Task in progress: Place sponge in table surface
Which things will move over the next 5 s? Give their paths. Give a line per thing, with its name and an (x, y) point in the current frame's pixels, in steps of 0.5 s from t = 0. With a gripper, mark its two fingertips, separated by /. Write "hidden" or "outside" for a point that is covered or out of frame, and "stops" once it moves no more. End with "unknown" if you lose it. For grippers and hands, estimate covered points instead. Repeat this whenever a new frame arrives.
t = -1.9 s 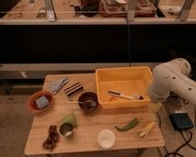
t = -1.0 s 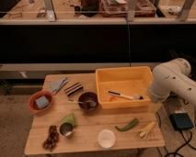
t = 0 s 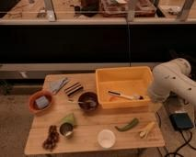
robot's right gripper: (150, 111)/(145, 93) (149, 109)/(144, 91) (131, 105)/(125, 88) (121, 104)/(114, 87) (120, 104)/(113, 87) (119, 103)/(112, 86) (100, 98)/(93, 82) (77, 95)/(69, 79) (57, 94)/(47, 79) (56, 94)/(46, 79) (55, 94)/(44, 80)

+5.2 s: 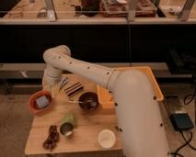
blue-grey sponge: (42, 102) (42, 102) (42, 102) (42, 102) (42, 103) (41, 103) (40, 98) (45, 94) (56, 96) (57, 105) (58, 108)
robot's right gripper: (53, 96)/(43, 84) (52, 100)/(43, 89) (49, 102)/(40, 91) (46, 106)/(37, 95) (44, 105)/(39, 100) (42, 103)/(41, 102) (40, 98)/(39, 97) (44, 90)/(43, 89) (55, 95)/(55, 94) (55, 104)/(55, 103) (58, 107)/(57, 106)

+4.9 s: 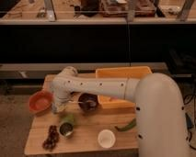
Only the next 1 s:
robot's right gripper: (57, 107)/(56, 106) (59, 109)/(57, 106) (61, 114)/(57, 99)

